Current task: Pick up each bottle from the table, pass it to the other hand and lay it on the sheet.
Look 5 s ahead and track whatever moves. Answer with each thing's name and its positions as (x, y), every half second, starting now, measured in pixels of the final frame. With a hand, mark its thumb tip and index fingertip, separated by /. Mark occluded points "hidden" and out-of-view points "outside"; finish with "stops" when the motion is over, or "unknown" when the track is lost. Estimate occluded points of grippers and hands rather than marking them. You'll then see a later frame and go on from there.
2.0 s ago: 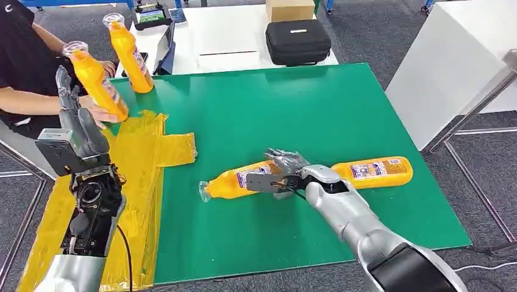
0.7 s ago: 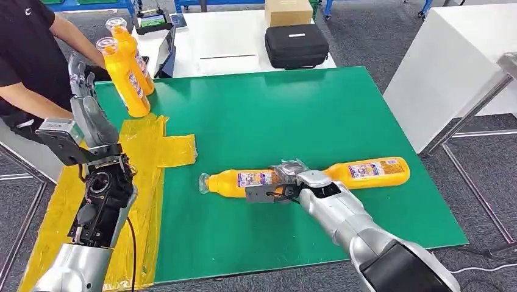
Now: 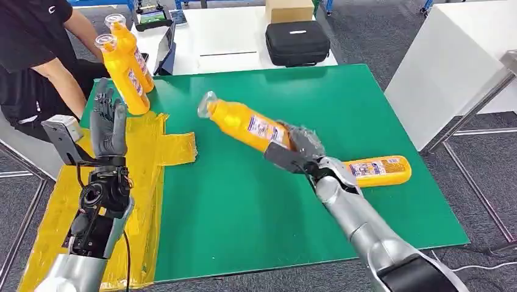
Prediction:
orange detergent bottle: (251, 129) (258, 110) (255, 104) (210, 102) (185, 102) (163, 120) (154, 132) (152, 135) (150, 132) (138, 130) (132, 145)
left robot hand: (120, 106)/(103, 80) (143, 117)/(113, 86) (158, 124)/(126, 91) (193, 130)/(177, 96) (198, 128)/(174, 97) (189, 130)/(164, 96) (182, 135)/(162, 102) (178, 136)/(168, 113) (176, 133)/(161, 110) (160, 136)/(147, 106) (138, 163)/(139, 123)
right robot hand: (273, 159)/(278, 123) (284, 146)/(288, 104) (281, 143)/(286, 100) (236, 145)/(243, 100) (213, 148)/(222, 106) (194, 161)/(200, 120) (187, 170)/(190, 129) (187, 172)/(187, 132) (187, 172)/(190, 130) (212, 163)/(220, 122) (281, 134)/(288, 95)

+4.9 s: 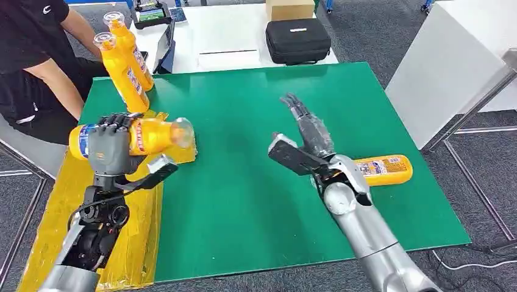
orange detergent bottle: (129, 138) (140, 163) (149, 170) (152, 167) (152, 174) (148, 179) (131, 168) (97, 119) (96, 79) (96, 55) (97, 55)
left robot hand: (134, 158)/(134, 115) (147, 176)/(151, 144) (155, 180)/(159, 152) (158, 176)/(159, 144) (98, 168)/(90, 141) (37, 161)/(22, 138) (35, 165)/(23, 137) (37, 161)/(28, 135) (38, 160)/(30, 133) (41, 158)/(33, 130) (47, 156)/(39, 126)
right robot hand: (275, 136)/(283, 98) (297, 128)/(301, 89) (307, 124)/(310, 85) (307, 124)/(309, 86) (332, 159)/(336, 117) (368, 197)/(377, 152) (384, 202)/(400, 163) (374, 192)/(391, 161) (368, 194)/(382, 163) (369, 189)/(382, 157) (381, 174)/(397, 139)
human hand on the left: outside outside outside outside (92, 109)/(94, 117) (107, 136)/(105, 147) (119, 155)/(110, 175) (85, 121)/(87, 149) (97, 95)/(105, 113) (105, 79)/(116, 91) outside

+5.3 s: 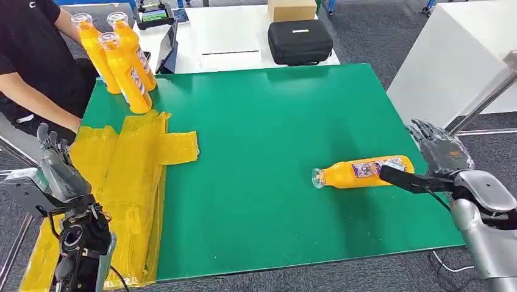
orange detergent bottle: (364, 173) (364, 173) (364, 173) (364, 173) (359, 175) (357, 175) (344, 165) (289, 120) (234, 83) (190, 87) (166, 100)
left robot hand: (51, 155)/(43, 124) (52, 153)/(46, 123) (55, 148)/(50, 119) (55, 142)/(51, 114) (54, 132)/(52, 106) (65, 129)/(65, 104) (84, 127)/(83, 101) (136, 126)/(122, 96) (179, 126)/(152, 92) (185, 126)/(143, 91) (182, 128)/(136, 92)
right robot hand: (389, 165)/(406, 127) (384, 178)/(396, 143) (380, 176)/(387, 142) (380, 195)/(372, 156) (374, 197)/(367, 159) (371, 195)/(368, 161) (357, 187)/(358, 155) (297, 148)/(306, 113) (242, 119)/(256, 80) (206, 127)/(218, 86) (187, 140)/(198, 100)

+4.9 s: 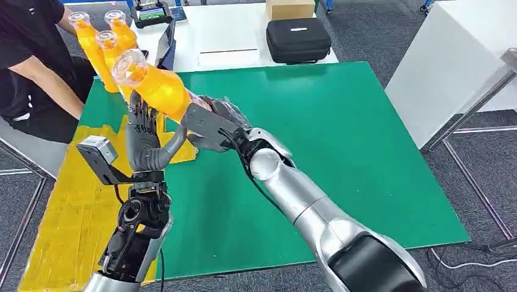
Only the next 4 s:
orange detergent bottle: (169, 96) (156, 118) (149, 134) (154, 138) (155, 138) (156, 138) (151, 137) (123, 133) (107, 130)
left robot hand: (183, 127)/(137, 92) (175, 128)/(131, 93) (171, 132)/(146, 103) (174, 135)/(162, 112) (175, 135)/(162, 113) (177, 135)/(163, 114) (172, 137)/(158, 113) (137, 144)/(130, 108) (115, 148)/(112, 105)
right robot hand: (188, 137)/(201, 97) (180, 152)/(187, 114) (175, 163)/(179, 125) (179, 165)/(183, 126) (179, 165)/(183, 126) (180, 166)/(186, 122) (189, 165)/(197, 112) (234, 158)/(239, 111) (261, 153)/(265, 111)

